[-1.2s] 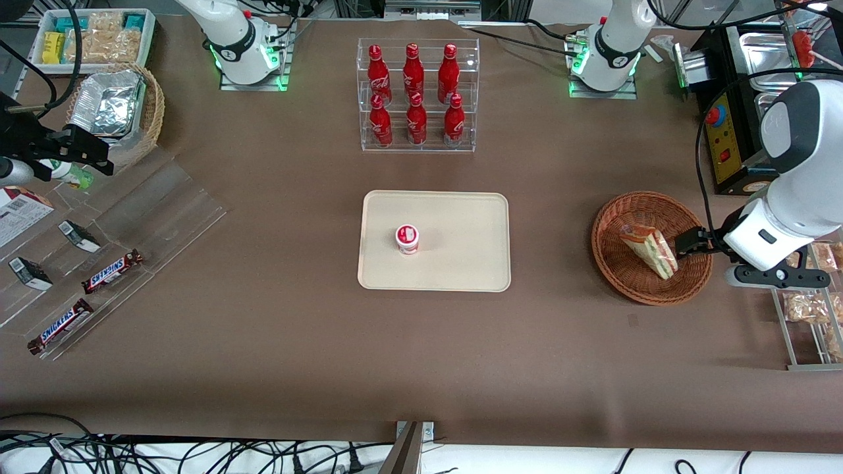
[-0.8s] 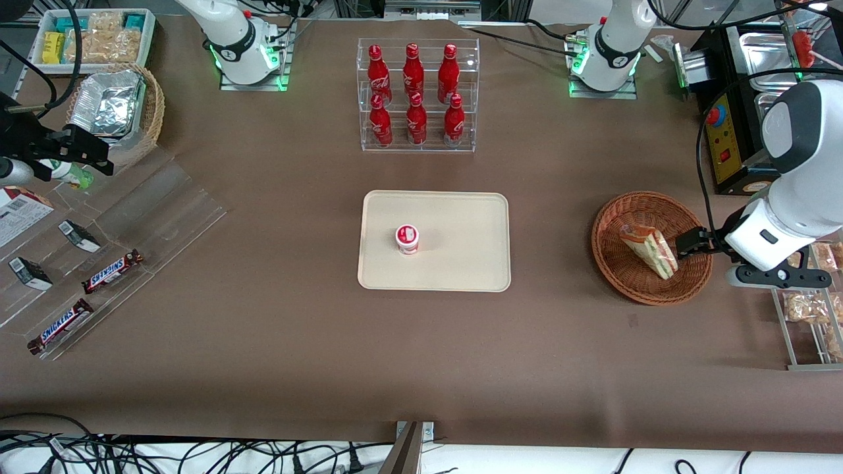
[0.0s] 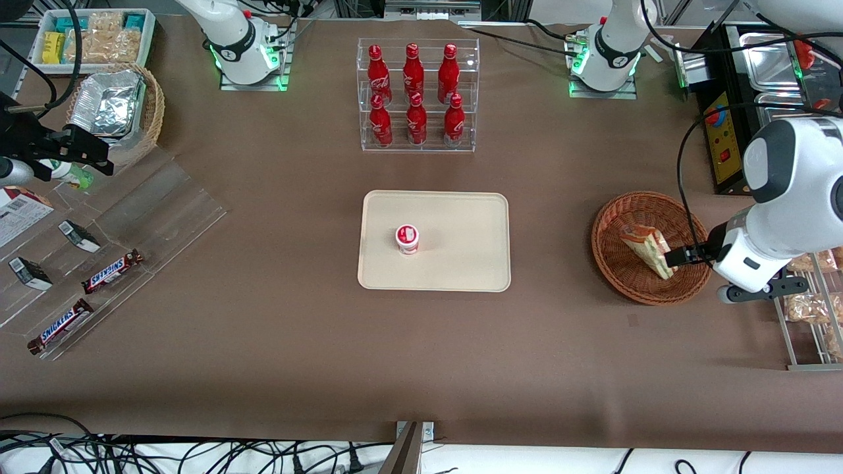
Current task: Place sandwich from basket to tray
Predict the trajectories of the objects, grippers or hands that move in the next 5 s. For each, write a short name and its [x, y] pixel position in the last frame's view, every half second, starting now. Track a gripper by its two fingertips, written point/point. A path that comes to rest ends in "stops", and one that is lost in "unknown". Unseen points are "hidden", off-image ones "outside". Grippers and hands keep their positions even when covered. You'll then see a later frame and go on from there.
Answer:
wrapped triangular sandwich: [651, 250] [651, 250] [651, 250] [651, 250] [651, 250] [651, 250] [658, 250] [641, 254] [592, 251] [532, 242] [498, 239]
gripper: [670, 264]/[713, 255] [656, 274]/[691, 255] [642, 268]/[673, 247] [639, 259]/[670, 238] [637, 256]/[665, 236] [644, 248]/[654, 241] [657, 248]/[668, 242] [647, 249]/[661, 245] [583, 237]/[598, 236] [524, 219]/[538, 219] [480, 219]/[493, 219]

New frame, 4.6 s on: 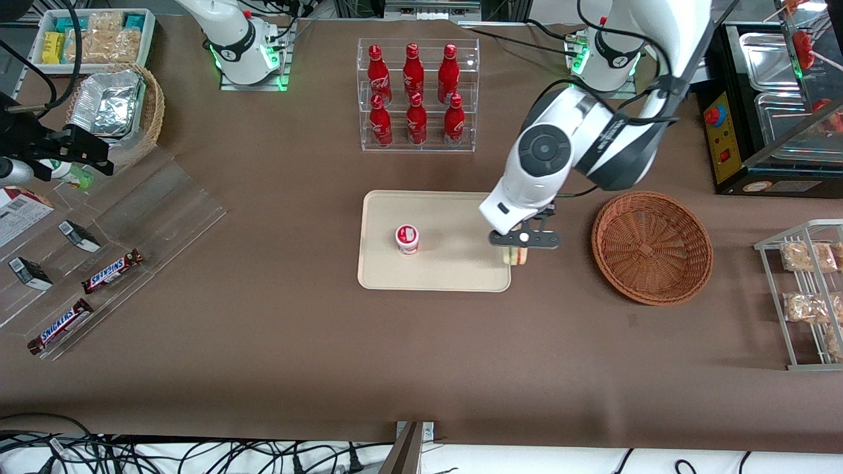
wrapped triangular sandwich: [515, 240] [491, 239] [481, 241] [477, 242] stops
gripper: [507, 219]/[521, 220] [476, 220]/[489, 220] [473, 229]/[485, 229] [469, 229]/[481, 229] [466, 230]/[479, 230] [461, 230]/[484, 230] [456, 230]/[492, 229] [476, 236]/[517, 231] [524, 249]/[569, 243] [586, 255]/[634, 253] [637, 251]/[687, 255]

